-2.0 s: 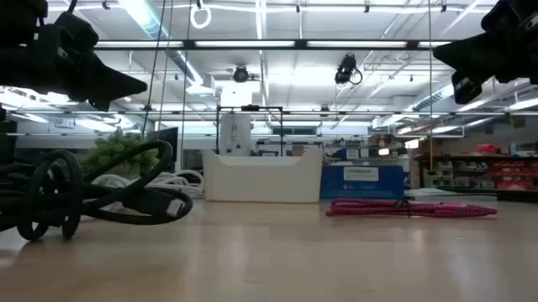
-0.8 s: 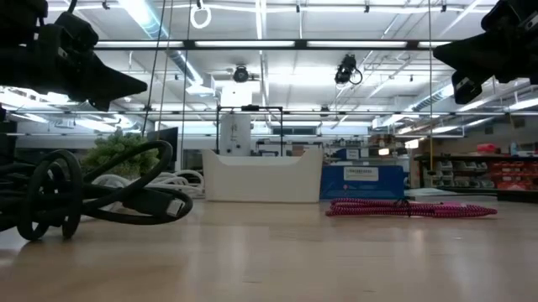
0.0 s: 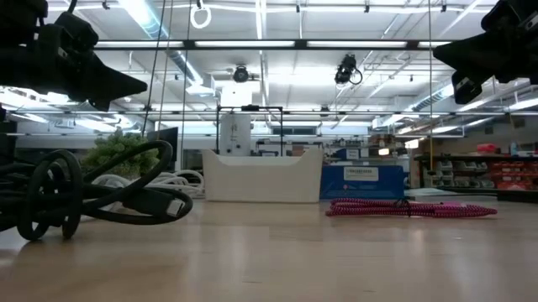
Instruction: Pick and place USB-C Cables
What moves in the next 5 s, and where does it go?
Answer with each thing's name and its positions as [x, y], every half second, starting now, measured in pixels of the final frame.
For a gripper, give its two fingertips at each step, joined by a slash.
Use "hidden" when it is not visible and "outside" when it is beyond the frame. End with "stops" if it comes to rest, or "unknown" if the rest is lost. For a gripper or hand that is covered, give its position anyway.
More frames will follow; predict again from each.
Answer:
robot's right gripper: [433, 54]/[433, 55] [433, 54]/[433, 55] [429, 34]/[428, 35] outside [435, 4]/[435, 5] [428, 34]/[428, 35] outside [400, 8]/[400, 9] [336, 4]/[336, 5] [332, 57]/[332, 59] [344, 67]/[340, 83]

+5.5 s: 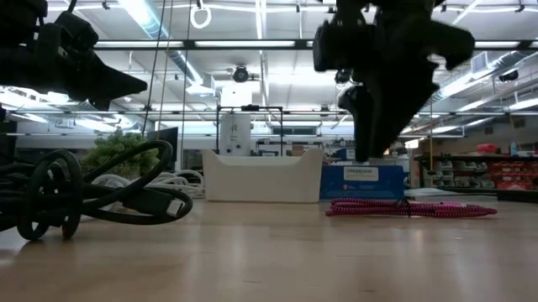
pink braided cable: [409, 208] [409, 208] [407, 208] [406, 200] [376, 158] [326, 96] [298, 47] hidden hidden hidden hidden
robot's right gripper: [375, 163]/[362, 166] [406, 202]/[388, 202] [405, 219]/[395, 217] [405, 217]/[403, 217] [369, 166]/[368, 166] [320, 103]/[320, 105] [289, 51]/[289, 53] outside outside outside outside

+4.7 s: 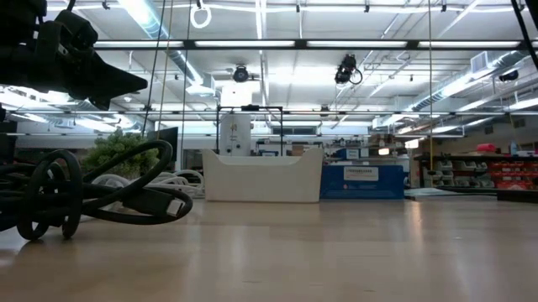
pink braided cable: hidden [267, 2] [257, 23] [255, 59] [263, 96] [272, 133] hidden hidden hidden hidden hidden
robot's right gripper: outside outside [246, 10]/[246, 11] [255, 78]/[255, 78] [262, 114]/[263, 114] [268, 134]/[269, 134] [278, 153]/[279, 152] [280, 157]/[281, 157] [281, 158]/[283, 157] [267, 112]/[268, 114] [221, 1]/[223, 15]

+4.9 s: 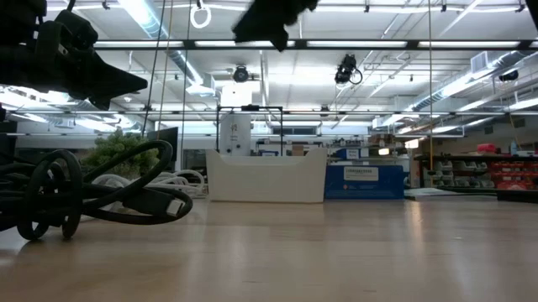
black coiled cable: [77, 193] [77, 193] [77, 193] [77, 193] [77, 193] [77, 193] [77, 193] [77, 193] [74, 192] [86, 187] [111, 40]
robot's right gripper: [231, 29]/[233, 38] outside outside outside outside outside outside/[24, 125] [58, 221]/[72, 200] [64, 216]/[70, 206] [92, 197]/[93, 195] [124, 48]/[126, 52]

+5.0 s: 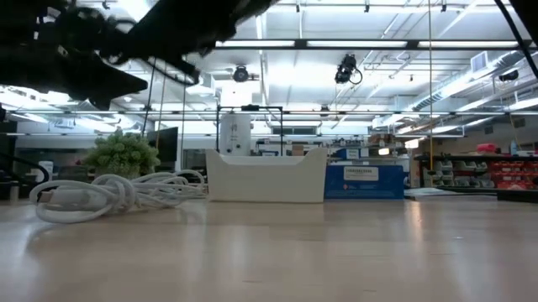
black coiled cable: [111, 40] hidden hidden hidden [245, 41] [255, 86] [265, 132] [278, 152] [285, 159] [286, 160] hidden
white plastic bin: [266, 177] [266, 177] [266, 177] [266, 177] [266, 177] [266, 177] [266, 177] [277, 177] [282, 177] stops
robot's right gripper: [124, 48]/[126, 52] outside outside outside [261, 55]/[263, 58] [288, 126]/[290, 127] [278, 132]/[280, 134] [292, 158]/[295, 160] [298, 165]/[302, 167] [290, 150]/[298, 157] [269, 117]/[278, 125]

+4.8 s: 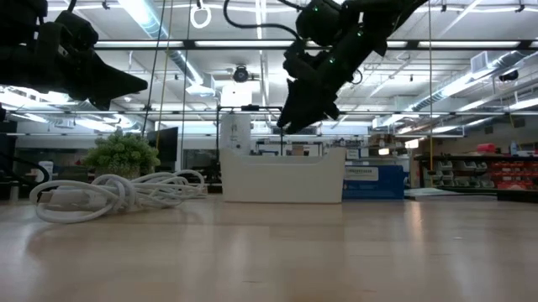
robot's right gripper: [277, 126]/[286, 132] [259, 101]/[266, 113] [237, 29]/[242, 46] outside outside outside outside outside [94, 10]/[103, 33] [121, 130]/[123, 133] [156, 183]/[153, 179]

